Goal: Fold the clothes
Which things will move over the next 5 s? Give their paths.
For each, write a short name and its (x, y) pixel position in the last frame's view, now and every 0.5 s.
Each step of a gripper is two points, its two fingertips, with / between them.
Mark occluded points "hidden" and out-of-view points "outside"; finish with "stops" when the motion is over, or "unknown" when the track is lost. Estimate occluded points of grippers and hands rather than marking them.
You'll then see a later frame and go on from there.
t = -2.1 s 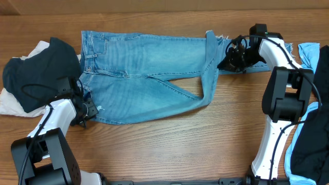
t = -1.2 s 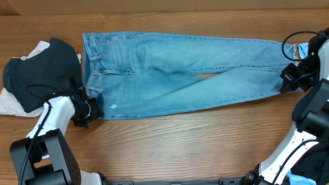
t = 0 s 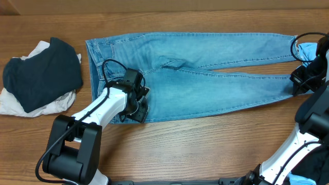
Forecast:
blue denim jeans: (180, 75) (180, 76) (179, 78) (183, 84) (189, 92) (190, 93) (190, 93) (193, 97) (193, 97) (190, 92) (189, 89)
robot's left gripper: (131, 114)/(145, 119) (133, 115)/(147, 123) (135, 123)/(135, 124) (119, 134)/(120, 134) (118, 116)/(123, 117) (160, 135)/(173, 144) (156, 145)/(170, 155) (157, 155)/(157, 155) (128, 129)/(130, 129) (127, 95)/(130, 95) (124, 90)/(127, 90)
robot's right gripper: (294, 95)/(294, 95) (294, 95)/(294, 95) (288, 92)/(288, 92) (305, 67)/(305, 67) (315, 39)/(315, 39) (310, 41)/(310, 41) (310, 41)/(310, 41) (309, 46)/(309, 46) (305, 32)/(305, 32) (284, 28)/(284, 28) (286, 29)/(286, 29)

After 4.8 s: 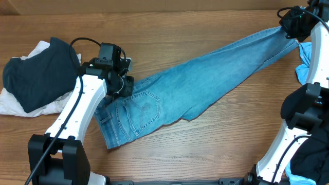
blue denim jeans: (189, 89) (190, 88) (191, 87) (192, 87) (192, 87) (192, 86) (192, 86) (196, 85) (173, 79) (155, 74) (156, 77)
robot's left gripper: (125, 90)/(128, 90) (124, 89)/(127, 89) (123, 87)/(127, 87) (123, 89)/(127, 89) (123, 89)/(127, 89) (123, 91)/(126, 91) (112, 110)/(130, 107) (113, 117)/(121, 113) (74, 82)/(75, 81) (70, 84)/(71, 84) (71, 82)/(72, 81)
robot's right gripper: (284, 27)/(284, 27) (290, 37)/(290, 37) (290, 36)/(290, 36) (286, 38)/(286, 38) (289, 37)/(289, 37) (277, 23)/(287, 34) (269, 46)/(280, 59) (264, 50)/(275, 63) (276, 48)/(283, 56) (248, 42)/(248, 42) (268, 67)/(268, 67)

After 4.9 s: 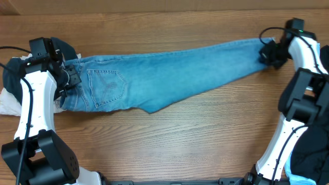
blue denim jeans: (157, 77) (153, 78) (153, 77) (205, 75) (190, 76) (172, 79) (169, 80) (169, 80) (164, 82) (142, 88) (142, 88)
robot's left gripper: (71, 84)/(72, 83) (61, 76)/(65, 75) (61, 75)/(65, 73) (56, 76)/(80, 67) (47, 63)/(73, 54) (42, 52)/(70, 42) (43, 54)/(70, 45) (139, 67)/(143, 68) (149, 97)/(150, 97) (117, 94)/(123, 92) (104, 62)/(118, 58)
robot's right gripper: (262, 63)/(262, 63) (285, 66)/(292, 78) (263, 68)/(265, 70) (321, 52)/(321, 52) (252, 31)/(252, 31) (133, 67)/(133, 67) (124, 78)/(132, 78) (196, 62)/(198, 63) (194, 91)/(194, 91) (216, 88)/(217, 89) (197, 84)/(208, 89)

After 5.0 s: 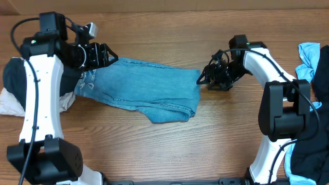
blue denim jeans: (142, 88) (135, 88) (173, 84) (173, 84) (177, 84) (164, 94) (158, 90) (151, 87) (147, 85) (150, 85) (162, 84)
robot's left gripper: (104, 62)/(118, 58) (95, 61)/(112, 55) (87, 67)/(110, 61) (105, 90)/(123, 81) (119, 83)/(135, 76) (110, 88)/(111, 88) (111, 61)/(112, 61) (152, 77)/(168, 80) (101, 72)/(125, 67) (124, 88)/(140, 82) (143, 91)/(144, 91)
robot's right gripper: (197, 84)/(208, 89) (186, 94)/(186, 94) (219, 78)/(230, 86) (229, 72)/(240, 82) (229, 73)/(239, 82) (229, 75)/(238, 84) (221, 76)/(224, 79) (218, 77)/(222, 80) (218, 77)/(222, 80) stops

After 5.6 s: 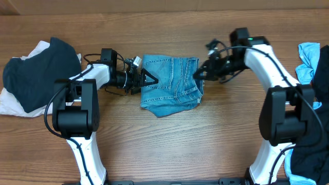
blue denim jeans: (171, 84) (172, 84) (174, 84) (155, 73) (61, 32) (48, 64) (45, 66) stops
robot's left gripper: (150, 88)/(158, 81) (150, 88)/(159, 80) (159, 86)/(168, 80) (164, 80)/(165, 80) (46, 35)/(46, 34) (41, 75)/(41, 73) (10, 113)/(1, 93) (70, 53)/(84, 55) (89, 120)/(121, 123) (99, 86)/(125, 73) (108, 88)/(133, 74)
robot's right gripper: (194, 77)/(194, 77) (183, 89)/(183, 89) (183, 91)/(183, 91) (192, 91)/(193, 91) (200, 68)/(200, 68) (201, 80)/(201, 80) (202, 81)/(202, 81) (204, 56)/(207, 56) (247, 78)/(280, 70) (247, 113)/(279, 108) (243, 110)/(274, 104)

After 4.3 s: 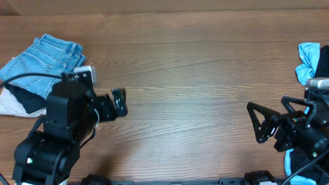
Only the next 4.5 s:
robot's left gripper: (93, 95)/(124, 89) (104, 89)/(129, 74) (114, 90)/(138, 76) (119, 96)/(142, 84) (106, 84)/(134, 78) (90, 117)/(118, 120) (96, 116)/(123, 120) stops
robot's right gripper: (248, 106)/(280, 99) (249, 119)/(281, 112) (225, 120)/(250, 116) (222, 122)/(246, 117) stops

